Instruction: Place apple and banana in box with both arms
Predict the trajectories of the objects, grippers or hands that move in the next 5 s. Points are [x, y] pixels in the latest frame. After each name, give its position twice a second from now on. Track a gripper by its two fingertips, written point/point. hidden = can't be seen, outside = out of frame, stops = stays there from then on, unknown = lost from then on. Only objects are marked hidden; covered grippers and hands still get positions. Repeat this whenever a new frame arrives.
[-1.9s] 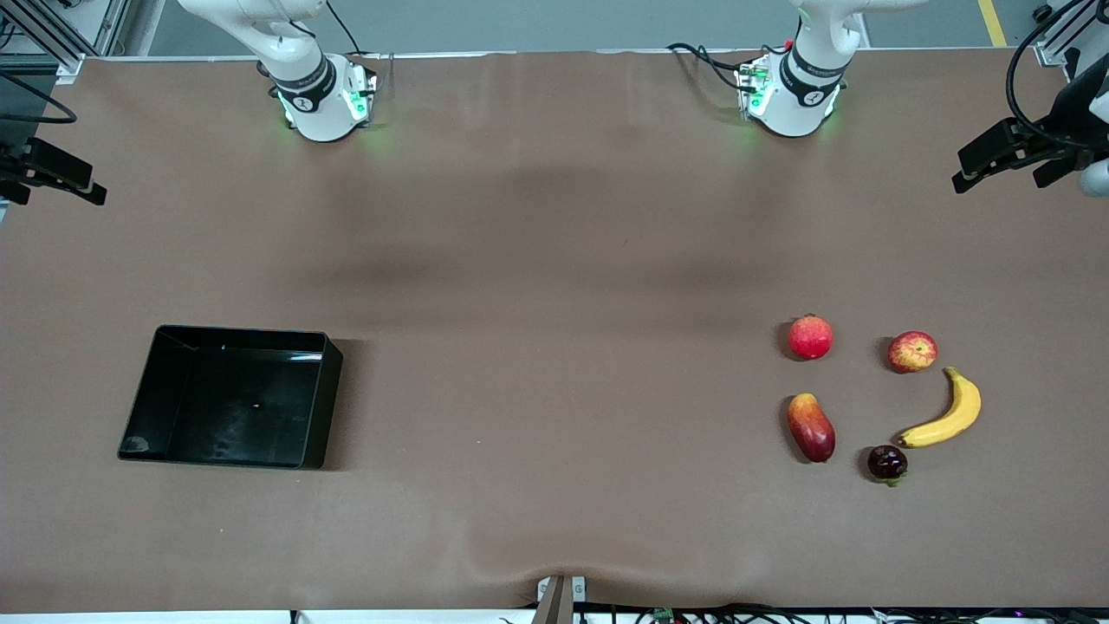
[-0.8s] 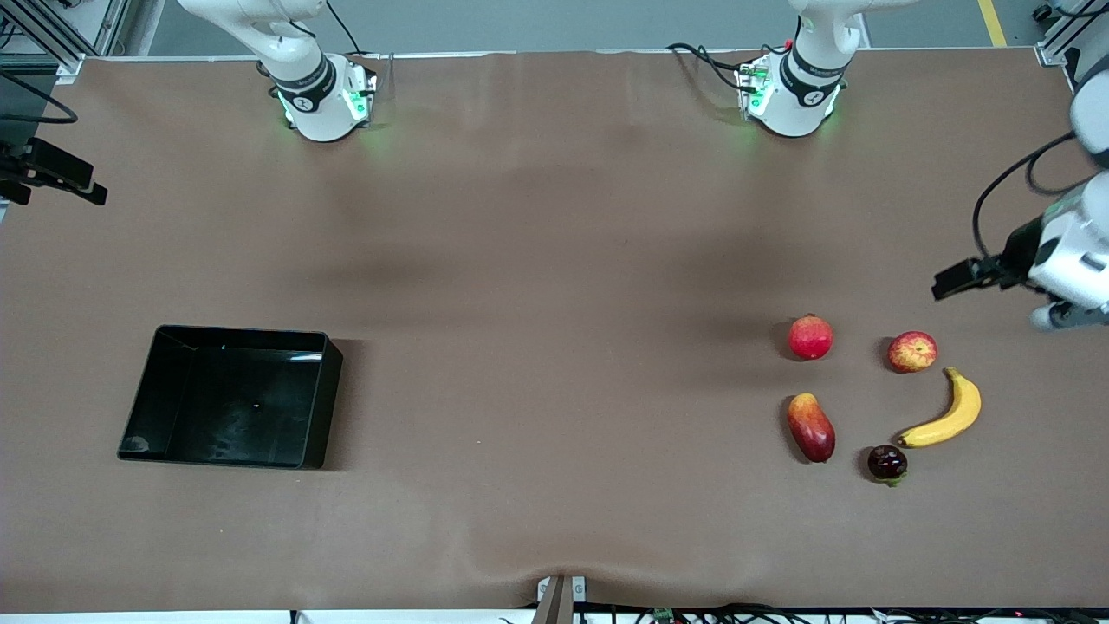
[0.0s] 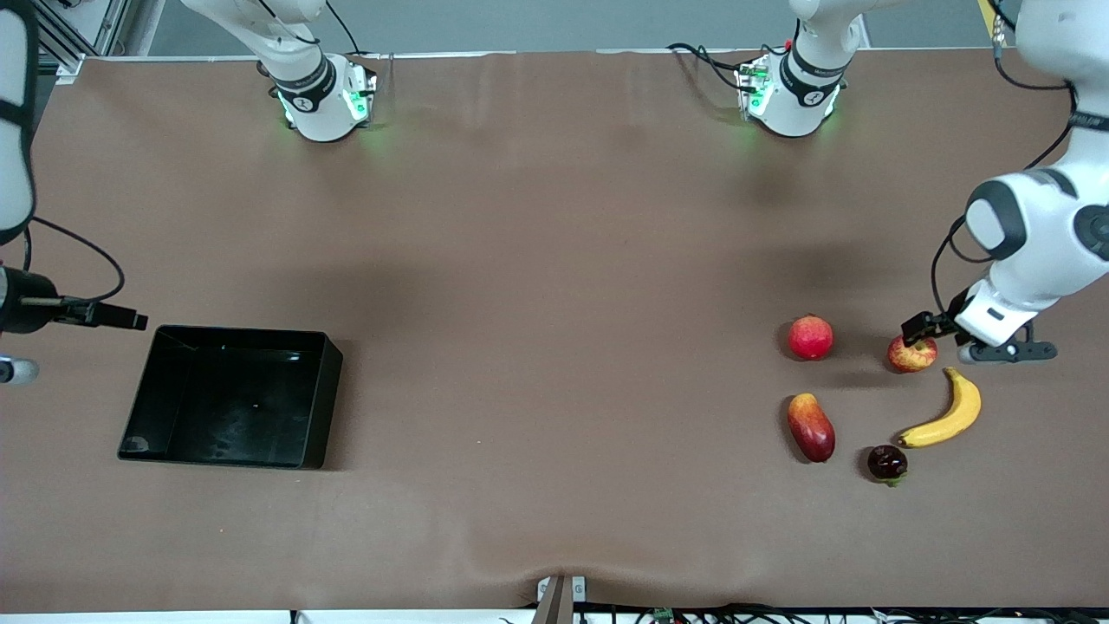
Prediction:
black box: [230, 397] [231, 397] [232, 397] [233, 397] [237, 397] [260, 401] [386, 382] [546, 342] [612, 323] [630, 322] [631, 324]
red-yellow apple: [913, 352] [918, 348] [949, 316] [981, 285] [1010, 255] [1019, 243] [1006, 245] [936, 255] [842, 264] [785, 275] [736, 282]
robot's left gripper: [908, 344]/[956, 342] [892, 356]/[932, 355] [905, 353]/[942, 355] [960, 298]/[1002, 301] [991, 262]/[1035, 260] [1002, 253]/[1048, 247] [991, 253]/[1037, 249] [920, 263]/[966, 261] [811, 271]/[856, 272] [765, 282]/[807, 282] [712, 289]/[751, 283]
robot's right gripper: [88, 317]/[142, 323] [101, 354]/[152, 359] [120, 386]/[168, 391] [133, 394]/[180, 394] [164, 392]/[179, 392] [179, 401]/[181, 401] [292, 389]/[294, 388] [457, 347]/[459, 347] [529, 315]/[531, 315] [543, 314]/[545, 314] [535, 313]/[569, 315]

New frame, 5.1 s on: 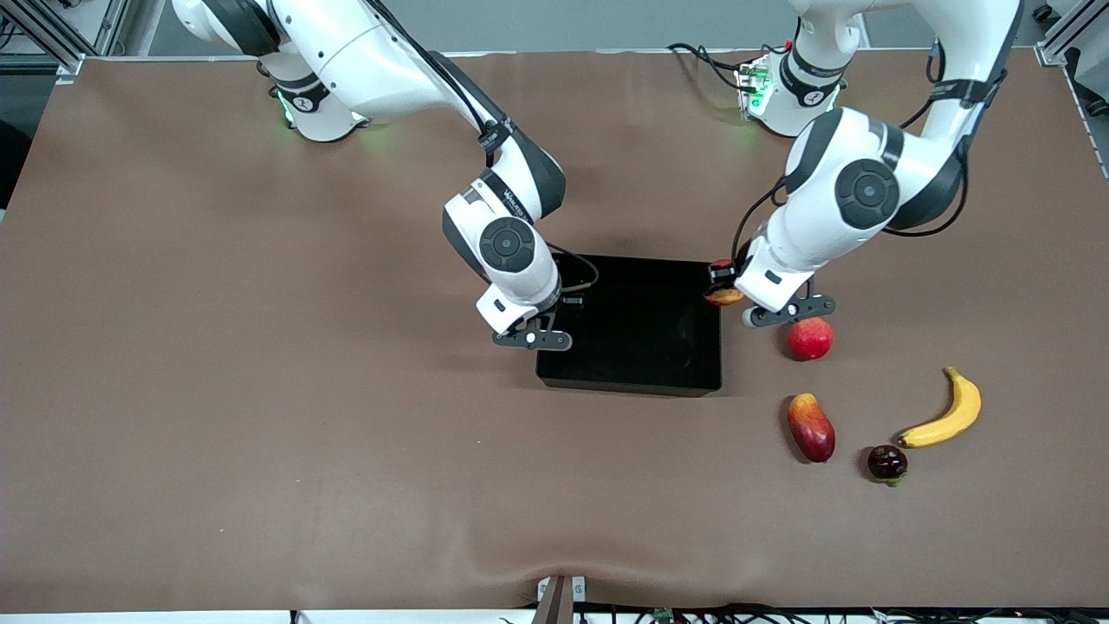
red-yellow apple: [726, 283] [698, 295] [678, 300] stops
robot's left gripper: [707, 291]/[744, 284] [682, 306]/[716, 294] [663, 311]/[696, 298] [656, 311]/[688, 298] [662, 331]/[705, 311] [756, 337]/[810, 313] [875, 337]/[934, 319] [943, 351]/[997, 345] [968, 365]/[1017, 382] [951, 387]/[998, 414] [944, 408]/[967, 424]
robot's right gripper: [532, 313]/[572, 315] [501, 332]/[550, 333] [385, 363]/[437, 361] [254, 360]/[307, 358] [159, 323]/[218, 323] [72, 258]/[137, 261] [46, 221]/[114, 224] [42, 216]/[113, 217] [48, 217]/[117, 217] [16, 201]/[86, 204] [43, 202]/[113, 203]

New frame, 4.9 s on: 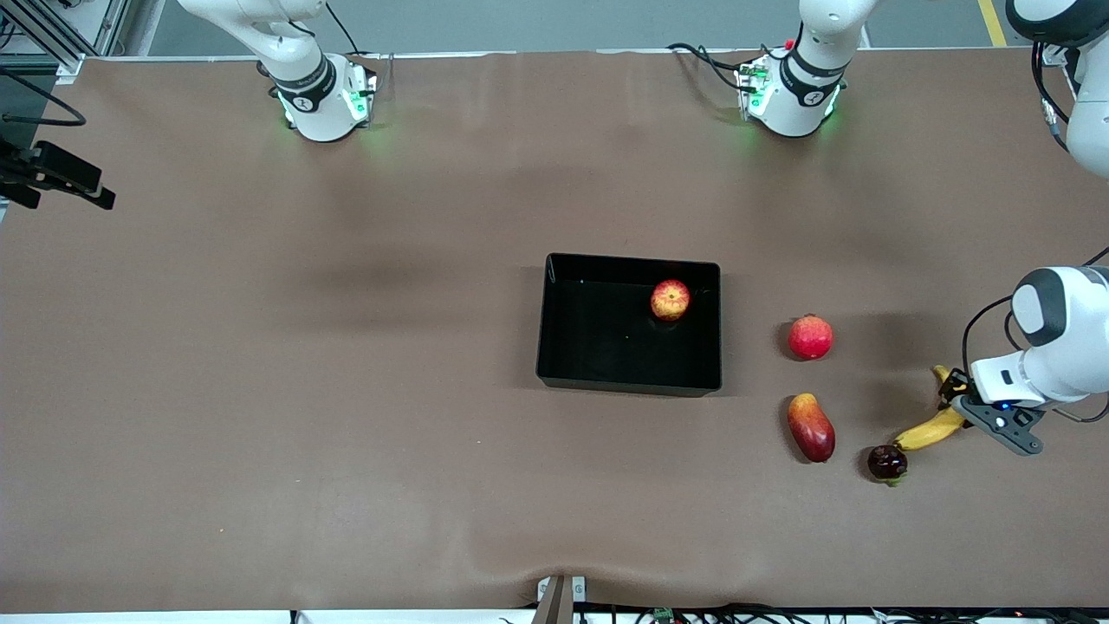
yellow banana: [941, 413] [939, 413] [953, 406] [883, 380] [812, 354] [700, 333] [633, 322] [603, 327] [595, 332] stops
robot's left gripper: [944, 405]/[970, 423] [945, 411]/[963, 424] [959, 405]/[975, 419] [956, 364]/[975, 377] [823, 348]/[844, 355] [698, 322]/[719, 319] [626, 308]/[644, 302] [599, 315]/[616, 311] [596, 330]/[621, 324] [656, 368]/[707, 355] [800, 354]/[864, 343]
robot's right gripper: [40, 202]/[110, 203] [62, 210]/[132, 209] [56, 215]/[128, 215] [45, 224]/[119, 226] [60, 231]/[128, 232] [68, 232]/[135, 232] [73, 230]/[140, 229] [74, 230]/[141, 229] [76, 230]/[143, 228] [95, 224]/[163, 220] [82, 231]/[151, 229]

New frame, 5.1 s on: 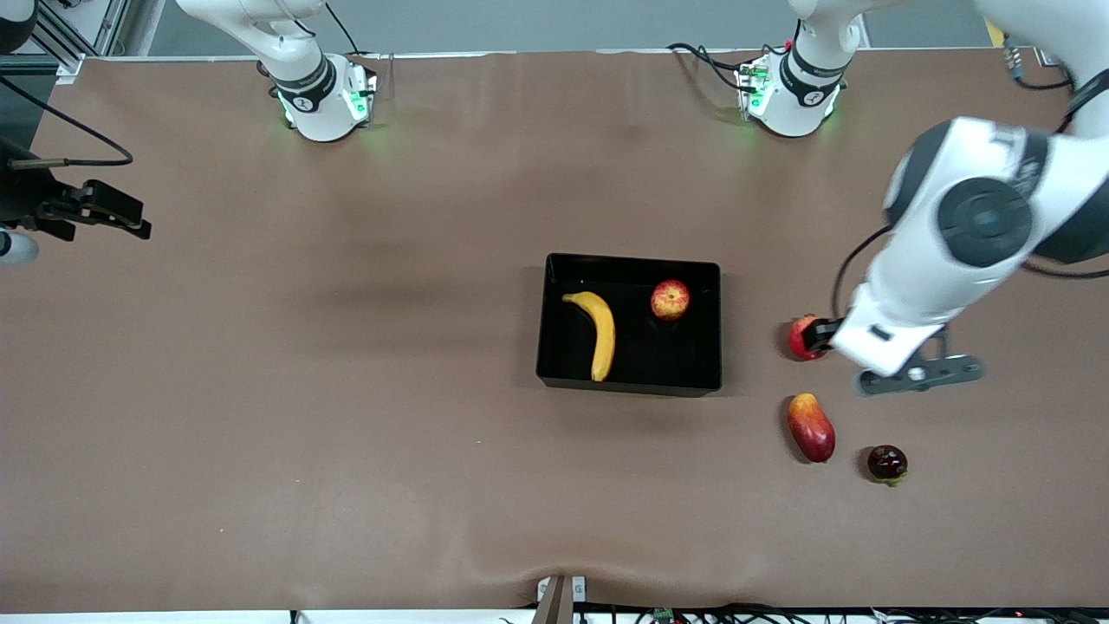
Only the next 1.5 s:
robot's left gripper: [820, 349]/[886, 339] [869, 307]/[942, 298] [927, 252]/[1004, 247] [931, 203]/[1007, 197]

